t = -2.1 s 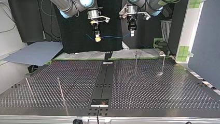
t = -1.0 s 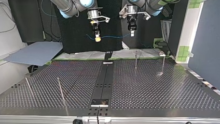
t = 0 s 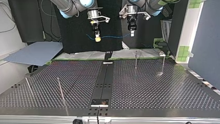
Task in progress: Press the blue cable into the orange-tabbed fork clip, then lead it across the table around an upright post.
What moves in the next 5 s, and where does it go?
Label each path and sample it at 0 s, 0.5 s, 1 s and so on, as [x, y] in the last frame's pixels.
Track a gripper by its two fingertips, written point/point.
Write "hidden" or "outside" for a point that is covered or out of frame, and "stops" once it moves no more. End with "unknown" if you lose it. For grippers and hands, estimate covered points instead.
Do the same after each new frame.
right gripper: [132, 36]/[132, 35] [132, 36]/[132, 35] [132, 36]/[132, 35] [132, 36]/[132, 35] [132, 36]/[132, 35] [132, 36]/[132, 35] [132, 36]/[132, 35] [132, 36]/[132, 35] [132, 35]/[132, 34] [132, 35]/[132, 34] [134, 32]/[133, 31]

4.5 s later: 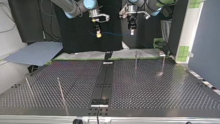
blue cable: [113, 34] [113, 33] [113, 33] [114, 36] [115, 44] [116, 48] [118, 48] [120, 49] [120, 52] stops
left gripper: [99, 37]/[99, 35] [97, 38]/[97, 36] [95, 39]/[95, 37] [93, 43]/[93, 41] [94, 49]/[94, 47] [99, 52]/[99, 50] [101, 53]/[101, 51] [101, 53]/[101, 52] [100, 54]/[100, 53] stops
right gripper: [132, 35]/[132, 34] [134, 32]/[133, 31] [135, 29]/[135, 28] [136, 30]/[136, 28] [138, 36]/[137, 35] [140, 41]/[140, 39] [144, 44]/[143, 42] [148, 48]/[147, 47] [149, 51]/[148, 49] [148, 52]/[148, 51] [147, 52]/[147, 51]

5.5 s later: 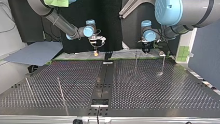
blue cable: [119, 53] [118, 53] [117, 55] [117, 56] [117, 57] stops
left gripper: [96, 55]/[96, 54] [94, 57]/[94, 55] [93, 58]/[93, 57] [92, 60]/[92, 59] stops
right gripper: [146, 55]/[146, 54] [146, 58]/[145, 57] [146, 59]/[146, 58] [146, 61]/[146, 60] [146, 61]/[146, 60] [144, 54]/[144, 53] [141, 52]/[141, 51] [140, 52]/[140, 51] stops

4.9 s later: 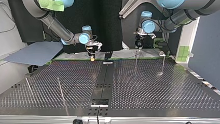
right gripper: [139, 51]/[139, 50] [137, 52]/[137, 51] [136, 52]/[136, 51] [134, 53]/[134, 52] [133, 56]/[133, 55] [132, 57]/[132, 56] [132, 59]/[132, 58] [131, 62]/[131, 60] stops

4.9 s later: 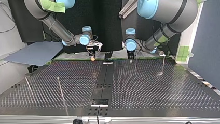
blue cable: [114, 62] [114, 62] [112, 64] [108, 67] [105, 71] [103, 76] [102, 82] [100, 86] [97, 92] [90, 97] [79, 100]
left gripper: [93, 61]/[93, 59] [93, 61]/[93, 59] [91, 62]/[91, 61] [89, 65]/[89, 64] [87, 69]/[87, 67] [84, 74]/[84, 72] [82, 78]/[82, 76] [79, 83]/[79, 81] [74, 88]/[74, 86] [63, 92]/[64, 90] [48, 94]/[49, 92]
right gripper: [131, 62]/[131, 61] [131, 62]/[131, 60] [128, 63]/[128, 61] [126, 64]/[126, 63] [122, 67]/[122, 66] [121, 69]/[121, 68] [121, 73]/[121, 71] [121, 76]/[121, 74] [120, 80]/[120, 78] [117, 86]/[117, 84] [111, 93]/[111, 91]

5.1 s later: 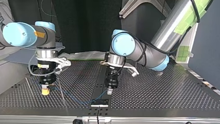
blue cable: [77, 100] [59, 95] [54, 98] [53, 95] [52, 92] [54, 90] [59, 89] [62, 86] [63, 82] [63, 79] [62, 77]
left gripper: [45, 95]/[46, 92] [19, 97]/[21, 95] [16, 97]/[18, 94] [18, 94]/[20, 92] [20, 92]/[21, 90] [25, 89]/[26, 87] [36, 83]/[36, 81] [47, 73]/[48, 72] [57, 65]/[57, 63] [59, 61]/[59, 59] [61, 58]/[61, 56]
right gripper: [109, 95]/[110, 92] [101, 97]/[101, 95] [91, 96]/[92, 94] [87, 95]/[88, 94] [84, 92]/[84, 91] [84, 88]/[84, 86] [85, 85]/[85, 84] [86, 85]/[86, 83] [87, 85]/[87, 83] stops

